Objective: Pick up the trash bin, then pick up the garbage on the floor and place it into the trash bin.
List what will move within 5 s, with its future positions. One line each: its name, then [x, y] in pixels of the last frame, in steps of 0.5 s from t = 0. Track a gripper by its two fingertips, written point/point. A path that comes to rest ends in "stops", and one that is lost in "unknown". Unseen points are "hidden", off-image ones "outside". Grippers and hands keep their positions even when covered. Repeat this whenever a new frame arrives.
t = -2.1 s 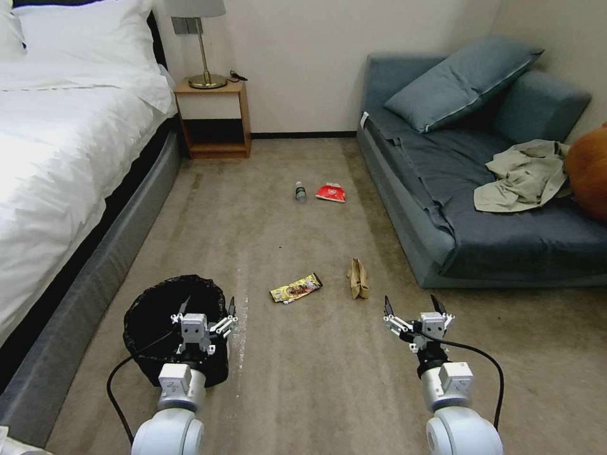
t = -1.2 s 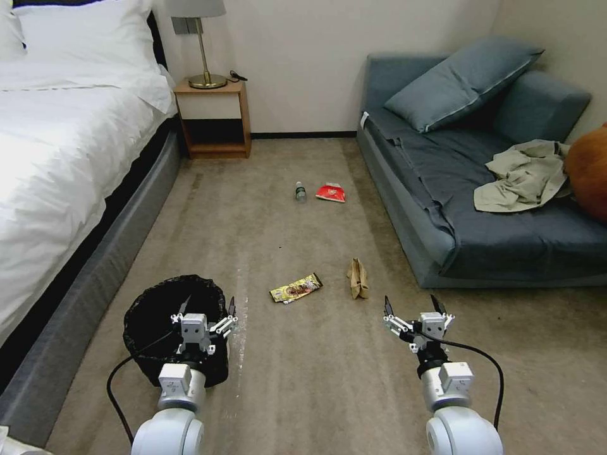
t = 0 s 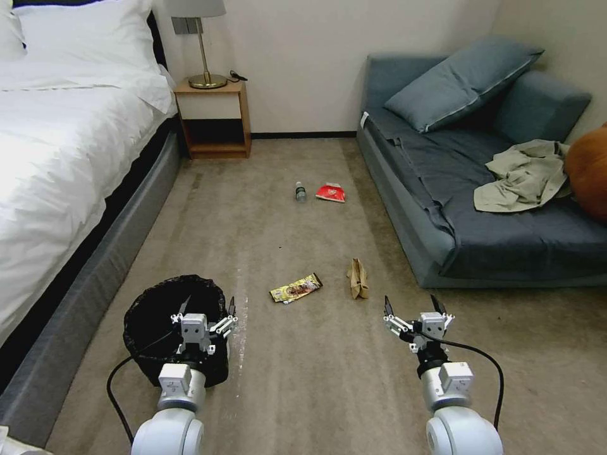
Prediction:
trash bin with black liner: [176, 331] [176, 331] [176, 331] [176, 331] [176, 331] [176, 331] [176, 331] [176, 331] [187, 312] [178, 307] [175, 306]
robot's left gripper: [191, 300]/[234, 302] [191, 300]/[234, 302] [191, 300]/[234, 302] [191, 300]/[234, 302] [191, 300]/[234, 302] [191, 300]/[234, 302] [192, 298]/[233, 297] [198, 286]/[233, 281] [199, 280]/[233, 274] [205, 247]/[243, 243] [172, 245]/[211, 240]
robot's right gripper: [431, 298]/[388, 299] [431, 298]/[388, 299] [431, 298]/[388, 299] [431, 298]/[388, 299] [431, 298]/[388, 299] [431, 298]/[388, 299] [424, 299]/[383, 299] [398, 299]/[364, 296] [397, 294]/[364, 292] [433, 257]/[396, 256] [422, 259]/[385, 258]

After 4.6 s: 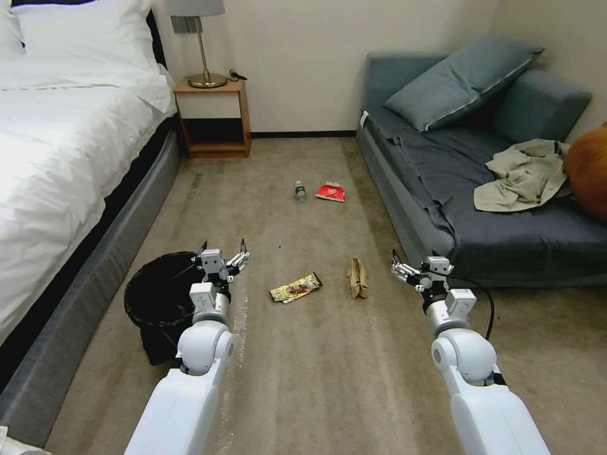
trash bin with black liner: [175, 306] [174, 306] [174, 305] [174, 305] [174, 305] [174, 305] [174, 305] [175, 304] [178, 301] [181, 298] [178, 289]
robot's left gripper: [206, 246]/[244, 243] [167, 247]/[206, 243] [158, 247]/[198, 244] [134, 248]/[174, 245] [117, 266]/[152, 263] [99, 270]/[132, 268] [109, 277]/[138, 274] [116, 283]/[144, 281] [129, 289]/[144, 288] [135, 285]/[140, 284] [134, 271]/[136, 271]
robot's right gripper: [432, 253]/[395, 252] [421, 260]/[384, 259] [422, 260]/[386, 260] [419, 265]/[382, 265] [412, 273]/[377, 273] [404, 274]/[370, 276] [398, 274]/[363, 277] [396, 274]/[362, 276] [394, 275]/[360, 277] [396, 277]/[362, 279] [398, 279]/[363, 281]

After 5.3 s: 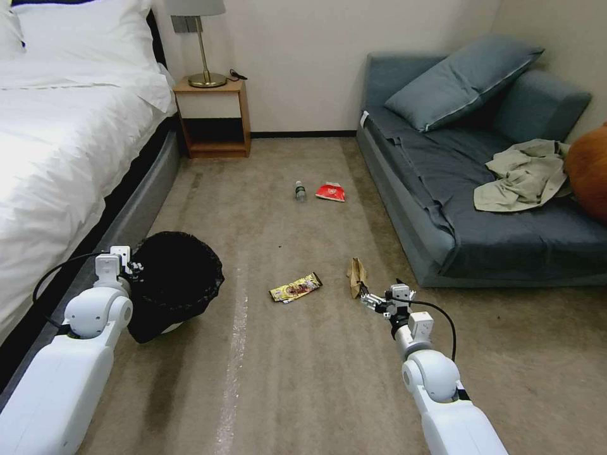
trash bin with black liner: [175, 284] [176, 279] [178, 279] [179, 279] [181, 279] [182, 280] [182, 280] [181, 281] [184, 280] [189, 280] [195, 282]
brown paper bag: [358, 280] [358, 280] [358, 280] [358, 280] [360, 289] [361, 302] [366, 321] [371, 341] [373, 363] [375, 377] [376, 378]
yellow snack wrapper: [296, 288] [296, 288] [296, 288] [296, 288] [296, 299] [294, 314] [294, 333] [295, 354] [293, 378] [292, 393] [293, 393]
robot's left gripper: [132, 260]/[134, 260] [134, 254]/[136, 254] [136, 253]/[138, 253] [137, 253]/[139, 253] [139, 254]/[141, 254] [140, 254]/[141, 254] [140, 255]/[142, 255] [140, 255]/[142, 255] [142, 254]/[144, 254] [150, 254]/[151, 255] [158, 256]/[159, 256]
robot's right gripper: [397, 281]/[363, 284] [395, 283]/[361, 288] [390, 284]/[357, 289] [387, 287]/[355, 292] [389, 289]/[356, 293] [388, 289]/[356, 293] [388, 290]/[355, 295] [387, 290]/[355, 295] [387, 292]/[355, 297] [388, 304]/[356, 309] [377, 331]/[346, 337]

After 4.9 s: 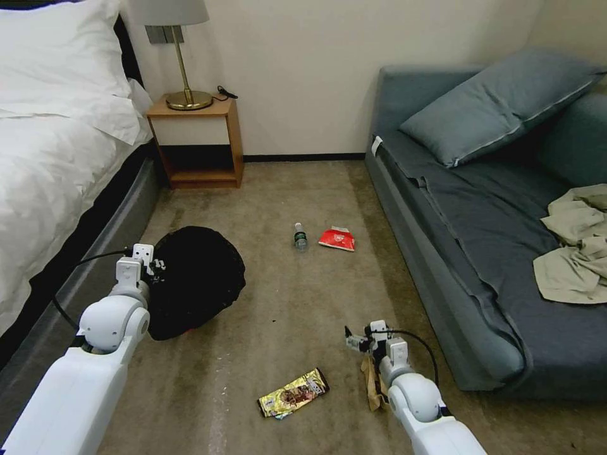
trash bin with black liner: [194, 282] [199, 284] [204, 285] [206, 286] [207, 286] [211, 287] [219, 289] stops
brown paper bag: [376, 378] [376, 378] [376, 378] [375, 378] [372, 370] [353, 328] [314, 287] [266, 268] [248, 268] [229, 282] [206, 301]
robot's left gripper: [156, 255]/[158, 256] [160, 257]/[162, 257] [165, 258]/[167, 258] [168, 259]/[170, 259] [169, 260]/[171, 260] [174, 260]/[176, 261] [181, 262]/[183, 262] [185, 262]/[187, 263] [188, 264]/[189, 264] [189, 265]/[191, 265] [180, 263]/[182, 263]
robot's right gripper: [378, 325]/[347, 331] [383, 342]/[353, 348] [388, 352]/[358, 357] [379, 356]/[363, 358] [369, 351]/[369, 351] [346, 301]/[346, 301] [310, 264]/[310, 264] [246, 241]/[246, 241] [234, 244]/[234, 244] [238, 242]/[223, 250] [267, 247]/[239, 264]

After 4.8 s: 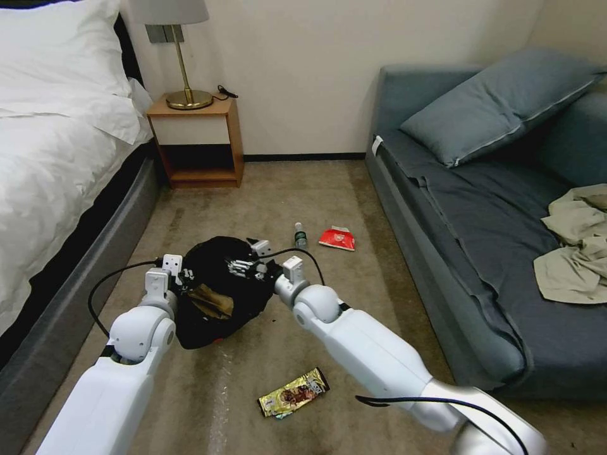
yellow snack wrapper: [293, 393] [293, 393] [293, 393] [293, 393] [293, 393] [293, 393] [293, 394] [294, 395] [295, 392] [301, 381] [307, 369]
robot's right gripper: [248, 240]/[223, 254] [309, 271]/[287, 295] [329, 315]/[314, 346] [325, 345]/[314, 380] [321, 353]/[312, 389] [316, 359]/[308, 395] [312, 361]/[305, 397] [318, 367]/[314, 402] [313, 382]/[311, 397] [318, 387]/[318, 388] [328, 360]/[328, 360]

